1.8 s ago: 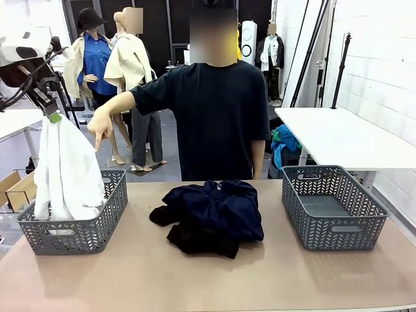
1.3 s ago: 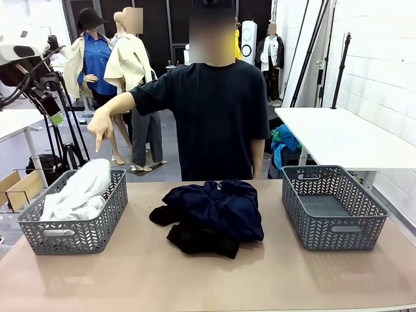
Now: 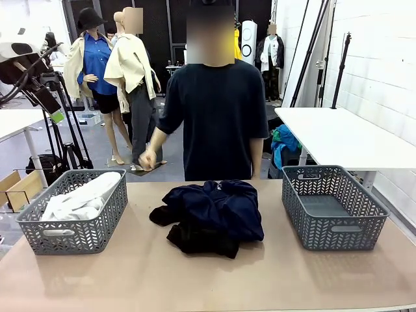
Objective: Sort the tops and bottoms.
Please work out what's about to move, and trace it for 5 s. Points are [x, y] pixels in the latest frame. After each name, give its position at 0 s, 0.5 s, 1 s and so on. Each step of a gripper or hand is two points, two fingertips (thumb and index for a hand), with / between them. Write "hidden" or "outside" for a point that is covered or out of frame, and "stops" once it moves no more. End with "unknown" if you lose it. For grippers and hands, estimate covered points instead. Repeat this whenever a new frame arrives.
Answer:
right gripper: outside outside [372, 142]/[369, 137] [323, 125]/[323, 121] [277, 129]/[279, 123] [257, 169]/[260, 159] [249, 205]/[252, 192] [247, 224]/[251, 209] [248, 226]/[251, 213] [250, 224]/[252, 217] [252, 223]/[253, 219]
hand on the left: [153, 167]/[148, 170] [174, 186]/[170, 191] [183, 193]/[180, 200] stops

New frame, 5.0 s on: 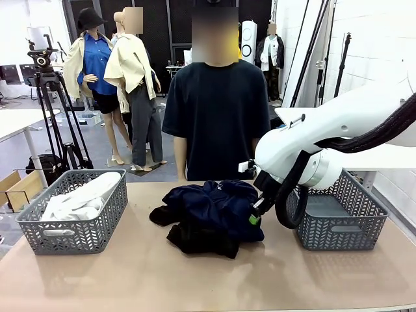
navy T-shirt: [235, 208] [235, 207] [245, 200] [248, 171] [265, 118] [283, 83] [287, 74] stops
right gripper: [252, 223]/[253, 219] [254, 213]/[254, 210] [264, 168]/[263, 165] [265, 107]/[264, 104] outside outside outside outside outside outside outside
hand on the right: [254, 190]/[256, 198] [254, 190]/[256, 198] [254, 190]/[256, 198] [254, 190]/[256, 198] [253, 190]/[256, 197] [252, 188]/[254, 195] [248, 185]/[251, 192] [244, 182]/[248, 189] [240, 179]/[245, 184] [244, 166]/[250, 170] [281, 142]/[289, 151]

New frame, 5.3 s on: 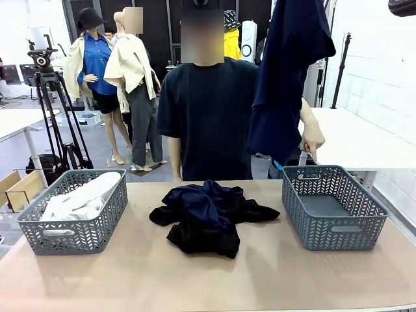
navy T-shirt: [284, 76] [284, 78] [283, 78] [287, 80] [310, 88] [333, 96] [346, 120] [336, 150] [340, 176] [336, 187] [332, 199]
right gripper: outside outside outside outside outside outside [359, 13]/[358, 11] [353, 64]/[352, 62] [350, 107]/[348, 104] [346, 116]/[343, 113] [342, 126]/[339, 121]
hand on the left: [182, 192]/[179, 200] [176, 192]/[172, 200] [173, 193]/[170, 200] [172, 194]/[168, 201] [175, 193]/[172, 201] [179, 193]/[176, 200] stops
hand on the right: [304, 148]/[317, 162] [301, 145]/[315, 159] [301, 145]/[312, 160] [300, 144]/[311, 159] [301, 142]/[312, 157] [301, 140]/[313, 155] stops

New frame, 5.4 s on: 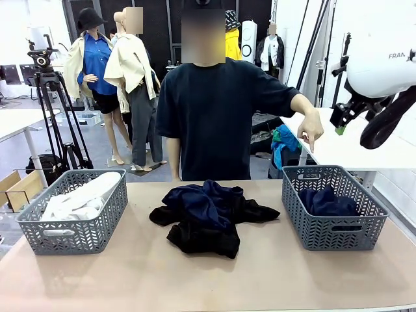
left gripper: outside outside outside outside outside [202, 163]/[196, 157] [205, 172]/[197, 165] [209, 192]/[201, 183] [216, 208]/[207, 198] [213, 215]/[206, 204] [211, 219]/[205, 210]
hand on the right: [300, 137]/[312, 152] [282, 150]/[291, 159] [267, 162]/[272, 166] [261, 170]/[266, 176] [255, 179]/[259, 185] [250, 185]/[254, 192] stops

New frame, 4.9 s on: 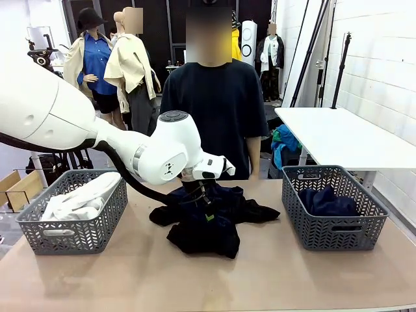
navy velvet garment: [203, 203] [203, 203] [203, 201] [201, 185] [187, 149] [171, 112] [171, 77] [178, 77] [178, 77] [166, 79] [179, 79]
left gripper: [211, 220]/[205, 209] [207, 214]/[205, 210] [204, 196]/[203, 194] [194, 147]/[194, 145] [174, 81]/[175, 79] [171, 29]/[173, 27] outside outside outside outside outside
hand on the left: [182, 192]/[179, 200] [183, 192]/[180, 200] [183, 192]/[180, 200] [183, 192]/[180, 200] [183, 192]/[180, 200] [183, 192]/[180, 200] [183, 192]/[180, 200] [182, 192]/[180, 200] [181, 192]/[179, 200] [177, 193]/[174, 200] [171, 192]/[168, 200]
hand on the right: [249, 185]/[252, 192] [249, 185]/[253, 192] [250, 185]/[253, 192] [250, 185]/[254, 192] [250, 185]/[254, 192] [250, 185]/[254, 192] [249, 185]/[252, 192] [240, 176]/[245, 182] [248, 142]/[254, 147] [299, 140]/[311, 150] [305, 146]/[317, 157]

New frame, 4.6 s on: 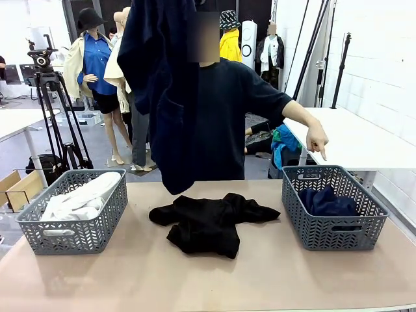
navy velvet garment: [164, 81] [180, 78] [192, 82] [206, 88] [189, 87] [226, 86] [298, 86] [306, 94] [313, 99] [317, 97] [332, 116]

